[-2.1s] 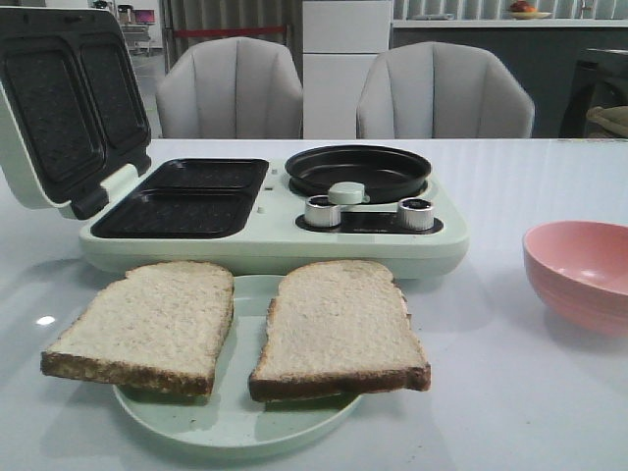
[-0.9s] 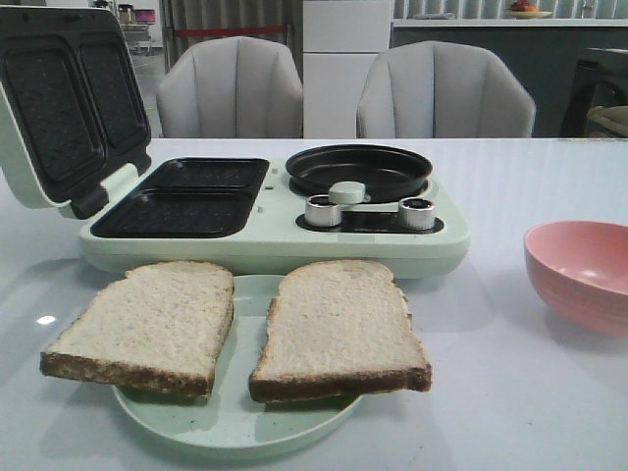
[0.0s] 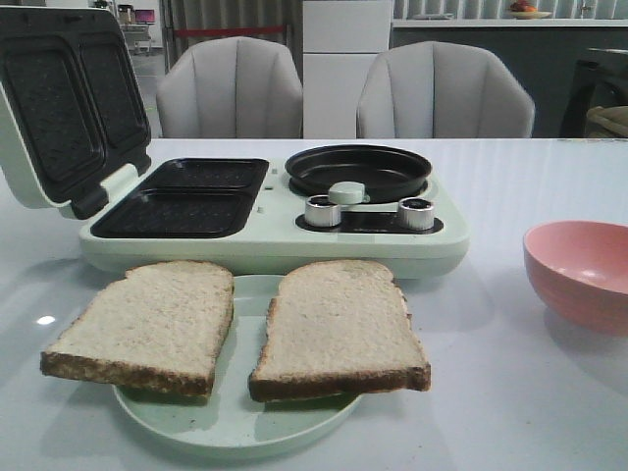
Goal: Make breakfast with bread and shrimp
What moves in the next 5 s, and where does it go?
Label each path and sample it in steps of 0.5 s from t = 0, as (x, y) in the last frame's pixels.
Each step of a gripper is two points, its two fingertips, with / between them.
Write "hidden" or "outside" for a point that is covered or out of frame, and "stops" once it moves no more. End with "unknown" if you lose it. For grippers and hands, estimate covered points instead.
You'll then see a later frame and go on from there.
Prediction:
bread slice: (145, 325) (145, 325) (145, 325) (145, 325) (145, 325) (145, 325) (147, 321) (151, 275) (167, 145) (186, 60) (198, 92)
robot's left gripper: outside outside outside outside (8, 254)/(3, 354) (84, 283)/(71, 376) (95, 297)/(90, 354) (79, 283)/(79, 308) (40, 27)/(51, 53) (118, 13)/(127, 32) (155, 75)/(162, 90)

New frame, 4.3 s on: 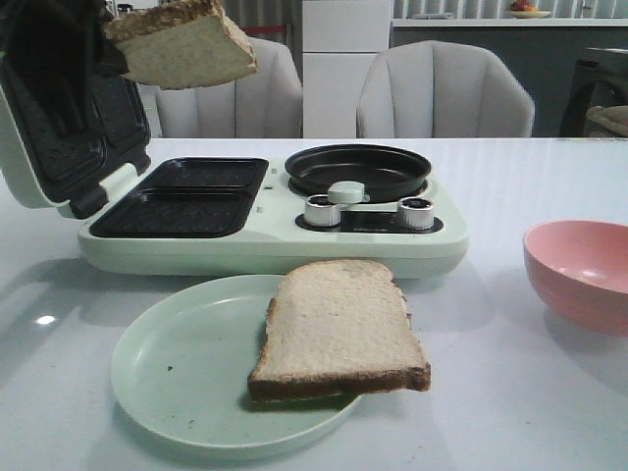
bread slice: (182, 46) (193, 78) (204, 110) (211, 134) (203, 157) (213, 168) stops
robot's left gripper: outside/(87, 4) (141, 56)/(149, 72) (163, 95)/(170, 109) (160, 93)/(167, 108) (136, 101)/(154, 143) (128, 41)/(156, 87) outside/(66, 23) outside outside stops
robot's right gripper: outside outside outside outside outside outside outside outside outside (533, 228)/(613, 268) (370, 305)/(436, 344)

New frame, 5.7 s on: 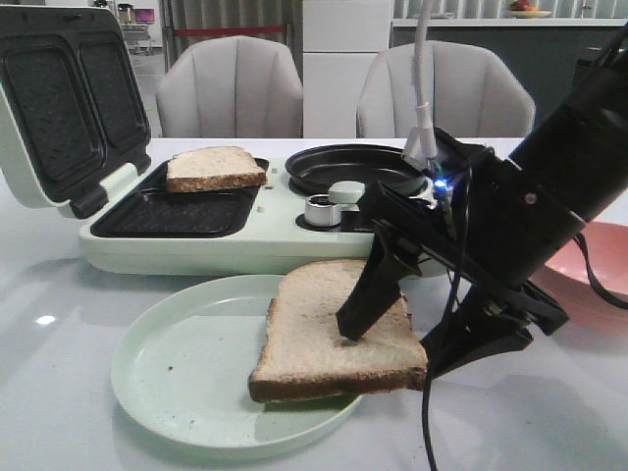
bread slice: (339, 331) (335, 334) (325, 191) (209, 104) (186, 154) (168, 194) stops
robot's right gripper: (349, 332)/(410, 368) (360, 333)/(389, 351) (343, 162)/(370, 185) (232, 92)/(258, 114) (176, 159)/(207, 182) (188, 129)/(235, 156) outside (596, 18)/outside outside stops

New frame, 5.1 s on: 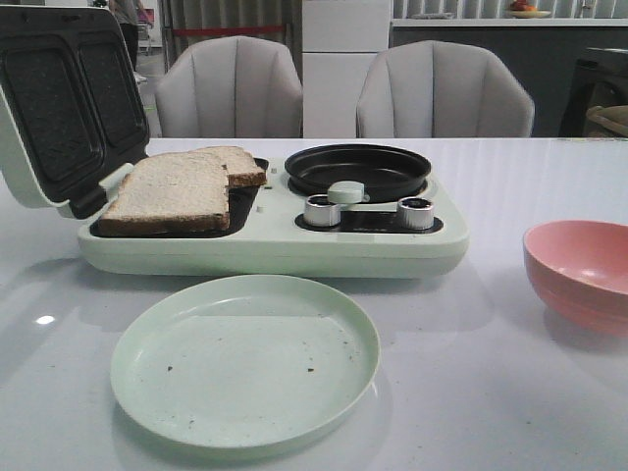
mint green sandwich maker lid: (67, 108) (67, 108) (78, 106) (126, 127) (177, 157) stops
robot's left gripper: outside outside outside/(0, 24) (87, 20)/(93, 12) outside outside outside outside stops

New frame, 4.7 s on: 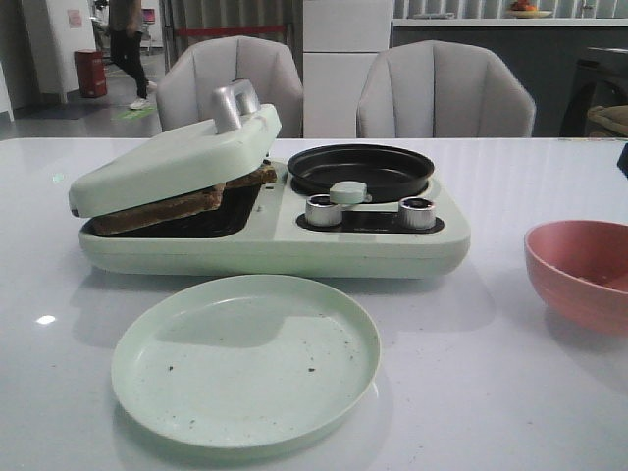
pink bowl: (597, 276) (590, 272) (576, 227) (555, 149) (535, 72) (474, 45) (408, 37) (402, 2) hidden hidden (409, 0)
robot's right gripper: outside outside outside outside outside (526, 2)/outside outside outside outside outside outside

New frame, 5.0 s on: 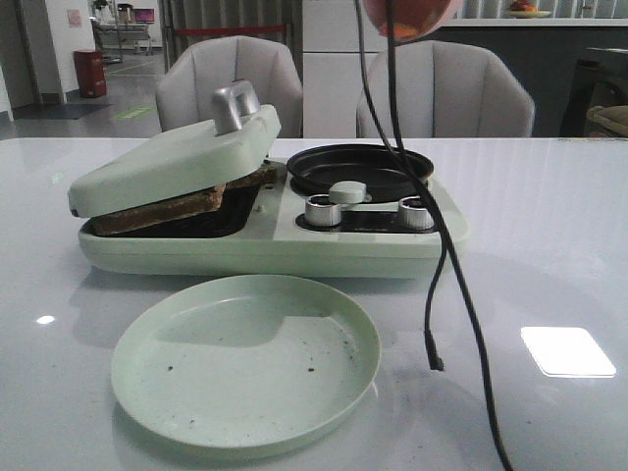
pink bowl: (410, 0) (389, 17) (384, 14) (385, 9) (390, 5) (392, 0) (401, 4) (418, 10) (499, 52) (602, 177) (597, 258)
shrimp: (399, 30) (378, 61) (372, 62) (372, 57) (379, 37) (397, 105) (408, 173) (410, 176) stops
shrimp: (429, 22) (407, 51) (401, 51) (401, 47) (408, 27) (405, 18) (379, 65) (348, 133) (329, 178) stops

